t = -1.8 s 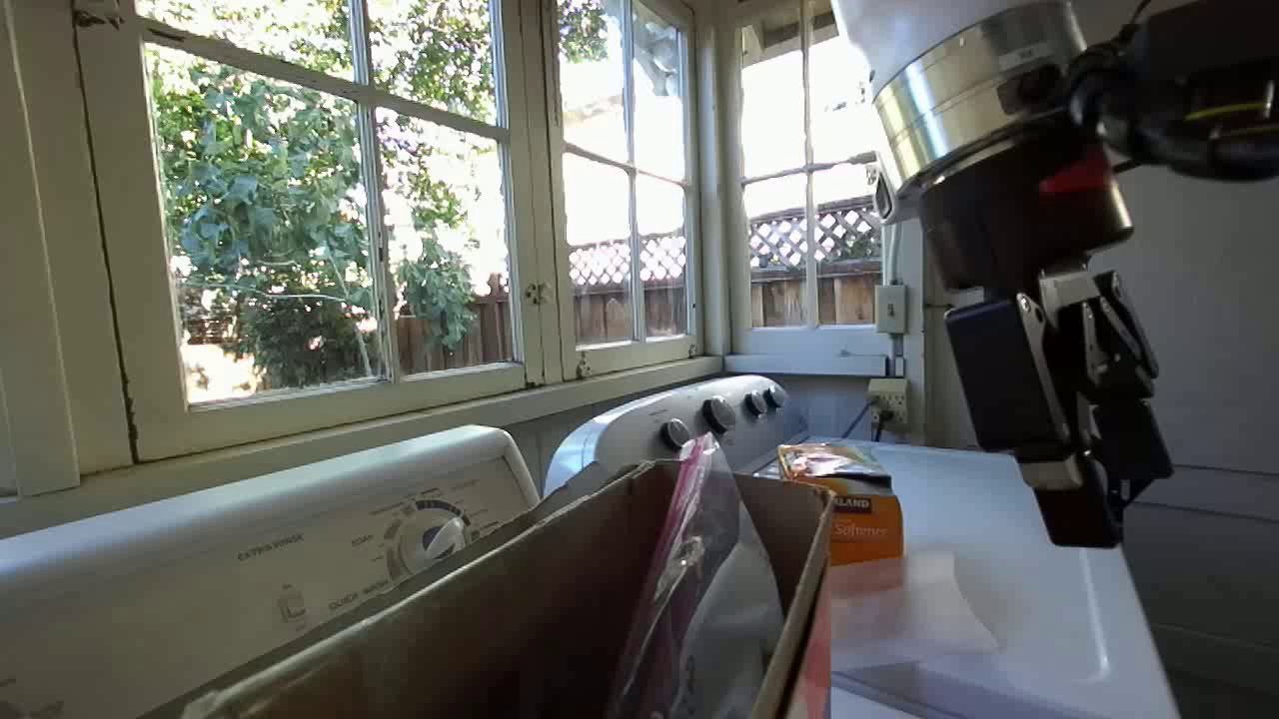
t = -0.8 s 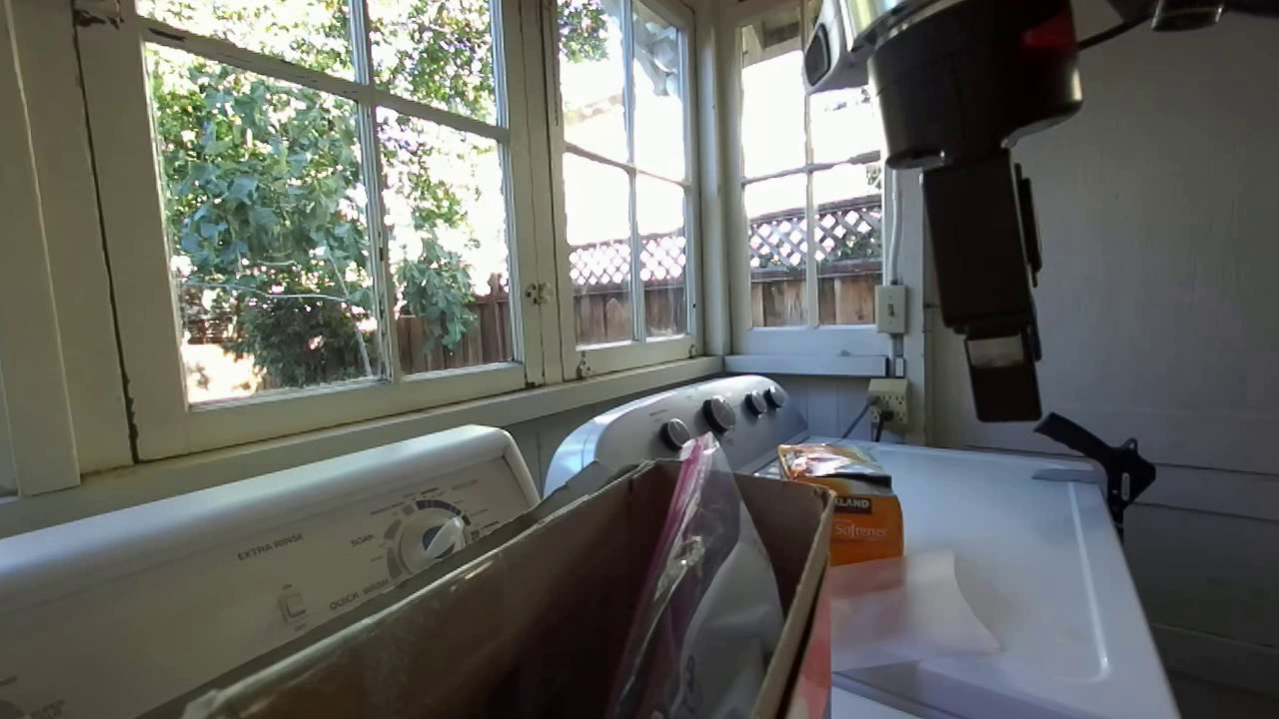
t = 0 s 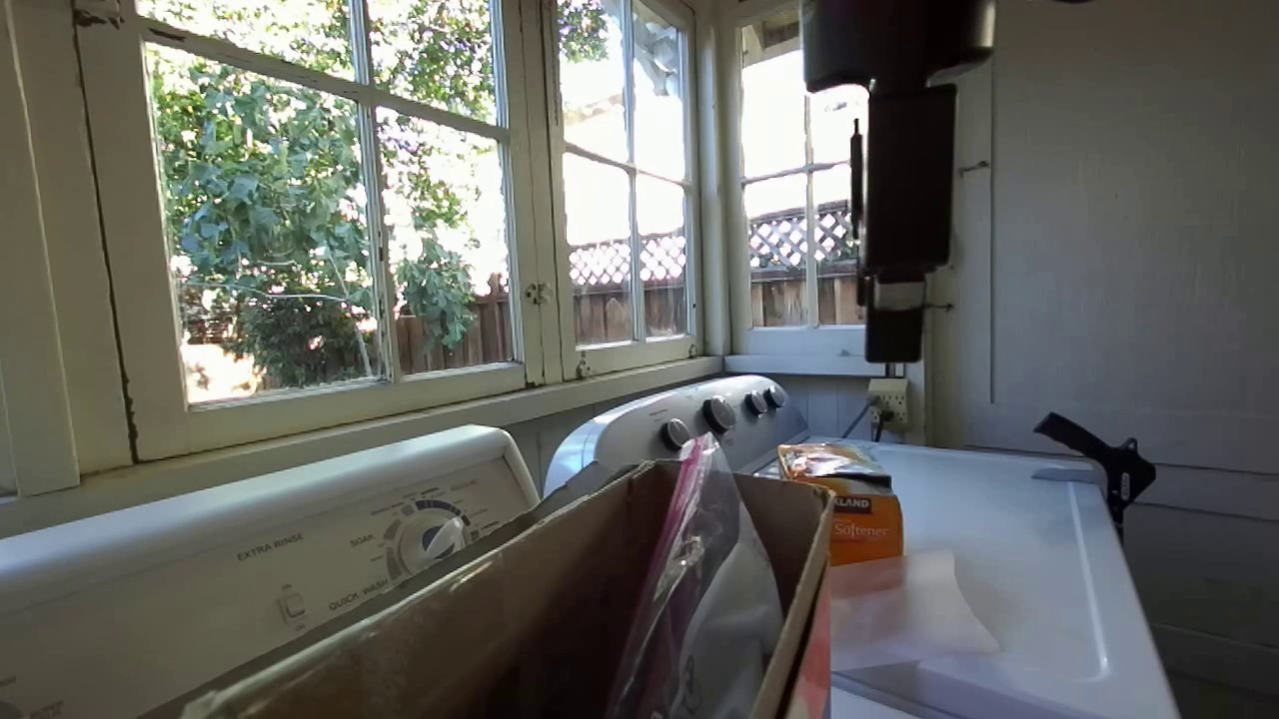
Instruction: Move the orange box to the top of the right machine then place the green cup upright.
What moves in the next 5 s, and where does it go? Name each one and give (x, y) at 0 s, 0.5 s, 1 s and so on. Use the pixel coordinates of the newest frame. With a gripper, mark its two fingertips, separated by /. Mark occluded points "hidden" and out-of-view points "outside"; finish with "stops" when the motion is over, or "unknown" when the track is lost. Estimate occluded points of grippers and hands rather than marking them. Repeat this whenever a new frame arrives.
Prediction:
orange Tide box: (576, 669) (576, 669) (576, 669) (576, 669) (576, 669) (576, 669) (572, 671) (561, 674) (549, 676) (591, 651) (632, 626)
clear zip bag: (699, 619) (699, 619) (699, 619) (699, 619) (699, 619) (699, 619) (686, 621) (661, 623) (647, 619) (700, 591) (753, 563)
gripper: (877, 307)/(894, 360) (649, 190)/(651, 237) (407, 251)/(402, 337) (386, 281)/(401, 376) (384, 402)/(492, 516) (399, 505)/(545, 611) (446, 606)/(559, 686) (495, 608)/(519, 629) (485, 634)/(490, 638) (516, 613)/(521, 617) (615, 530)/(621, 533)

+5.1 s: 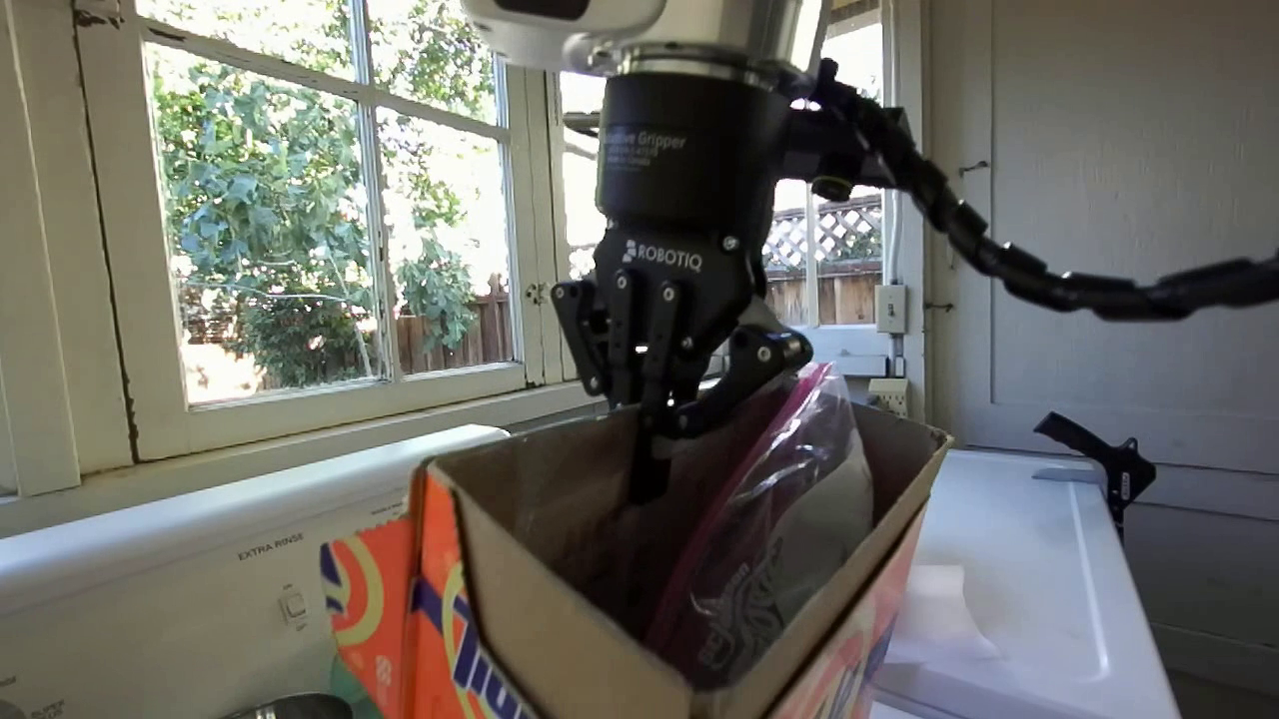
orange Tide box: (643, 619) (669, 569) (694, 518) (682, 406) (672, 389) (706, 446) (717, 437) (720, 449) (721, 464) (724, 470) (726, 475)
clear zip bag: (767, 555) (768, 503) (769, 450) (745, 364) (721, 348) (745, 398) (752, 390) (751, 402) (748, 417) (750, 424) (751, 431)
gripper: (637, 496)/(642, 499) (675, 454)/(680, 456) (686, 406)/(689, 408) (680, 311)/(681, 313) (662, 302)/(664, 304) (699, 360)/(701, 361) (708, 353)/(710, 354) (701, 367)/(703, 368) (714, 400)/(716, 401) (729, 399)/(731, 400) (712, 366)/(744, 377)

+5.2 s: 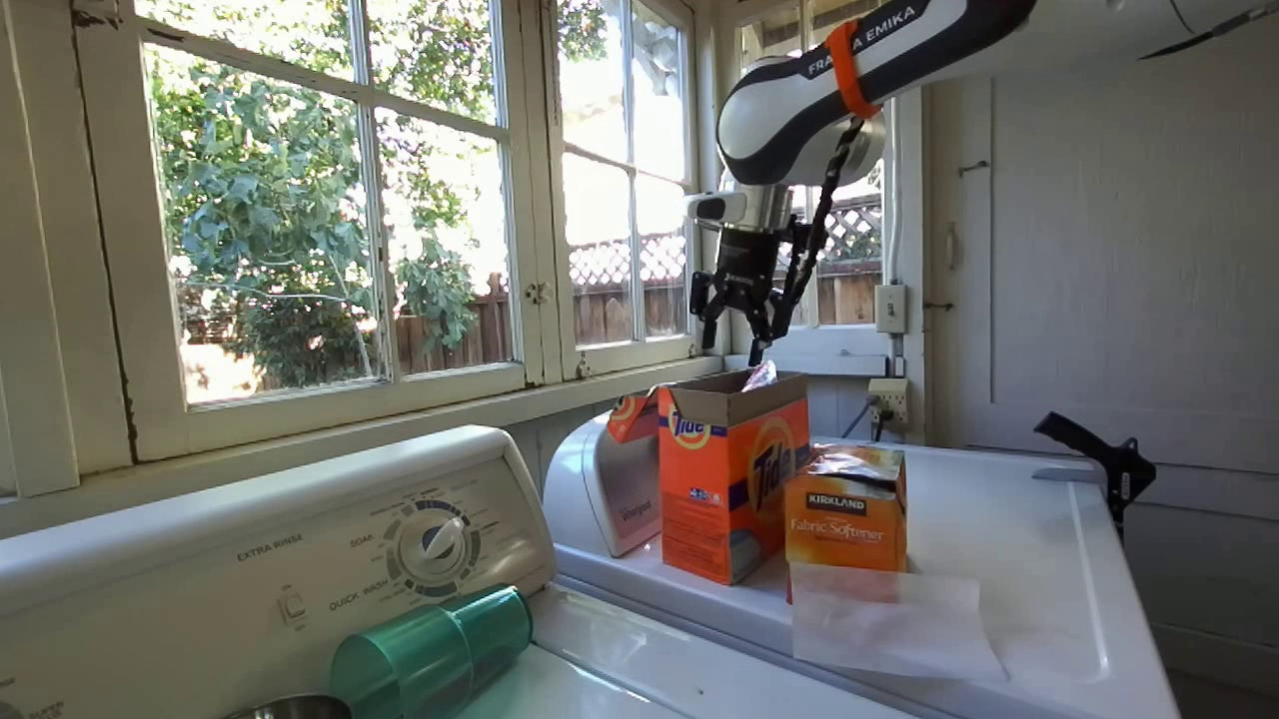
gripper: (711, 351)/(754, 366) (730, 349)/(782, 367) (707, 329)/(759, 341) (682, 318)/(734, 325) (610, 316)/(633, 310) (567, 350)/(579, 337) (562, 375)/(519, 372) (522, 442)/(396, 479) (578, 464)/(492, 542) (557, 496)/(456, 607) (546, 494)/(451, 595)

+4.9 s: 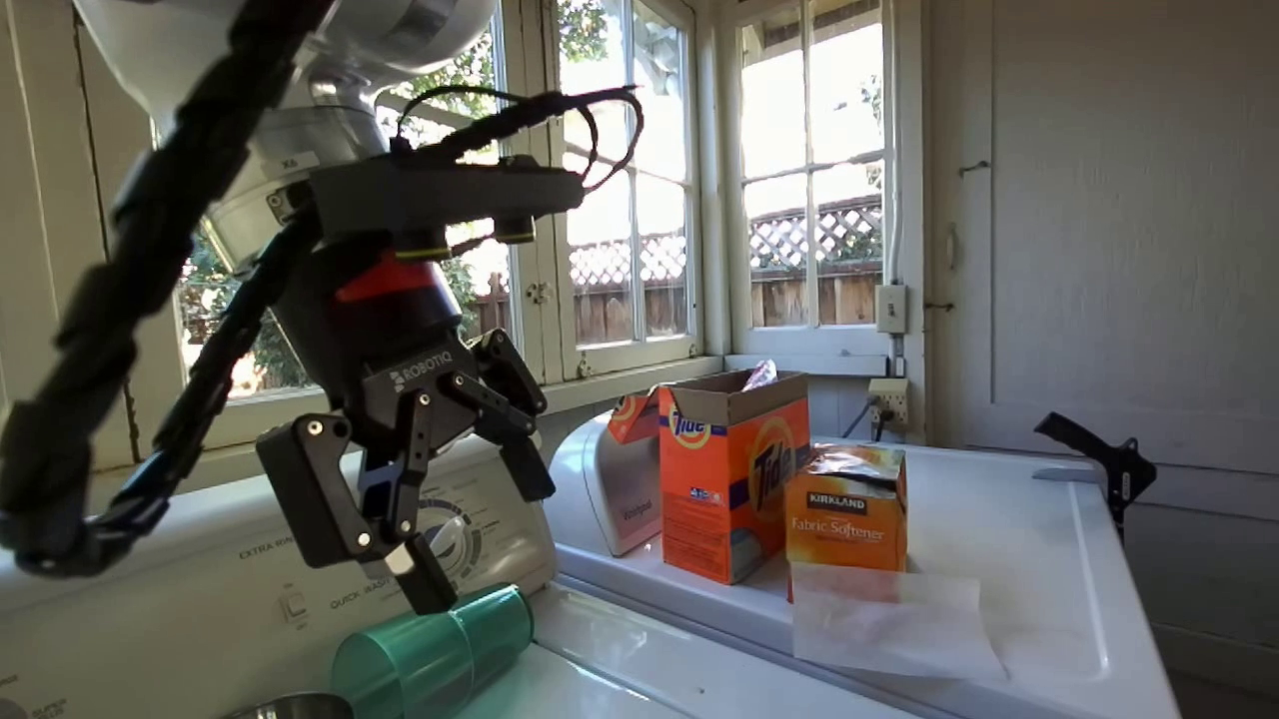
gripper: (539, 503)/(445, 605) (576, 508)/(465, 616) (600, 511)/(511, 619) (579, 497)/(514, 603) (563, 485)/(500, 592) (503, 495)/(444, 595) (495, 529)/(427, 629) (495, 556)/(409, 664) (497, 561)/(405, 670) (519, 577)/(405, 685) (533, 607)/(417, 706)

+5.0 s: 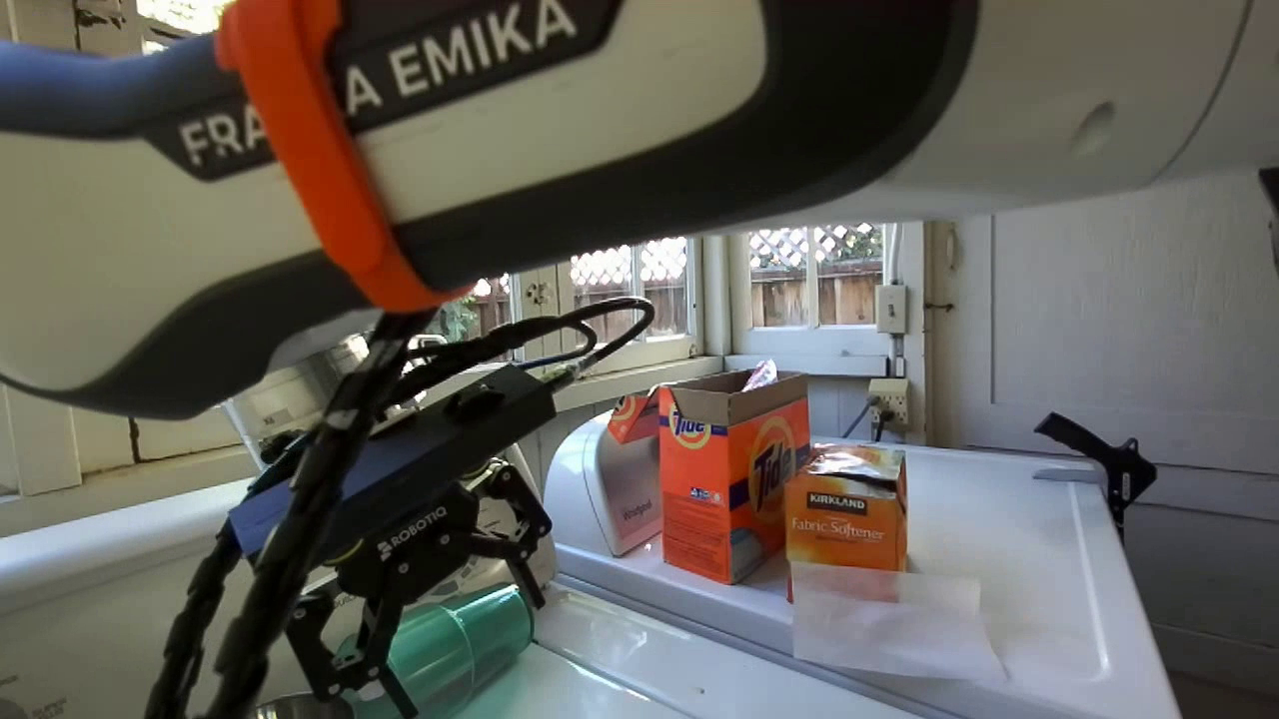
green plastic cup: (430, 655) (430, 655) (430, 655) (430, 655) (433, 655) (434, 657) (434, 661) (452, 640) (506, 569) (519, 561) (432, 613)
pink utensil: hidden hidden hidden hidden hidden hidden hidden hidden (502, 559) (493, 565) (398, 601)
gripper: (533, 607)/(417, 706) (496, 598)/(383, 688) (488, 596)/(388, 693) (479, 571)/(395, 678) (478, 565)/(397, 671) (472, 600)/(395, 710) (483, 581)/(434, 655) (475, 575)/(460, 598) (536, 508)/(529, 517) (567, 515)/(559, 520) (494, 571)/(484, 574)

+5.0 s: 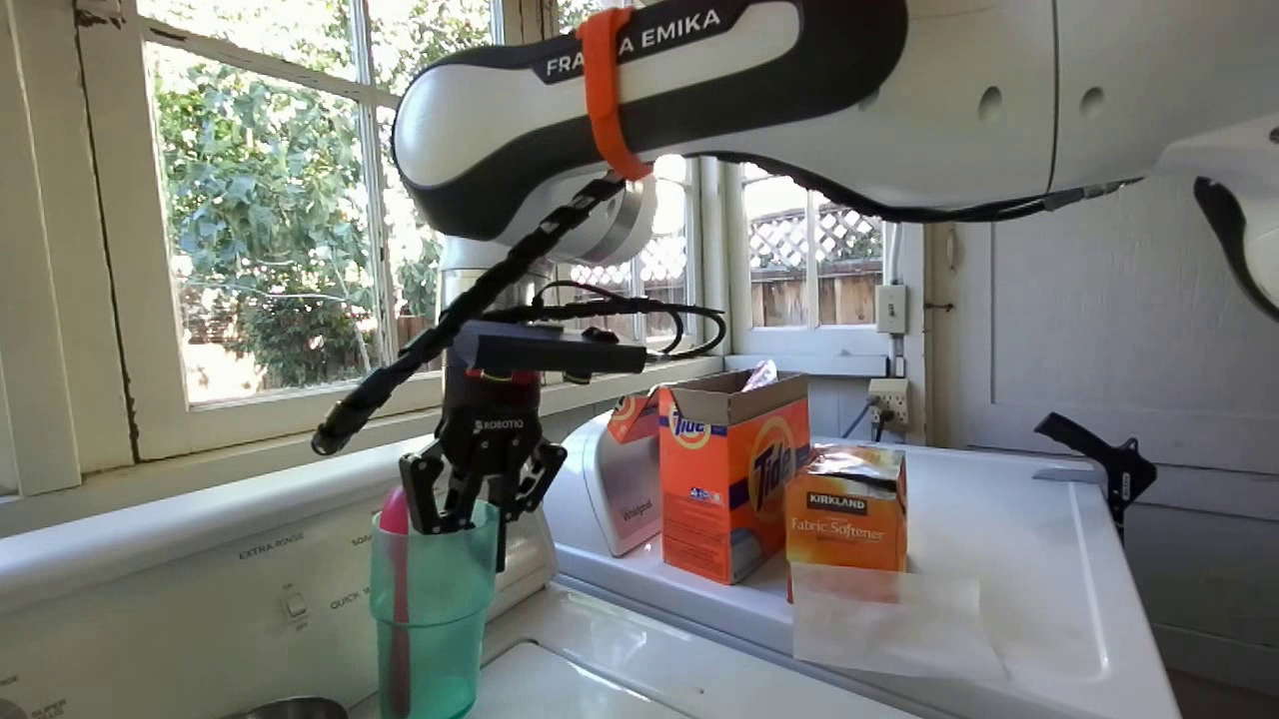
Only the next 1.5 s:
green plastic cup: (432, 613) (426, 636) (464, 646) (475, 649)
pink utensil: (398, 601) (420, 627) (464, 633) (476, 632)
gripper: (494, 571)/(484, 574) (487, 600)/(476, 602) (526, 598)/(516, 602) (555, 580)/(491, 608)

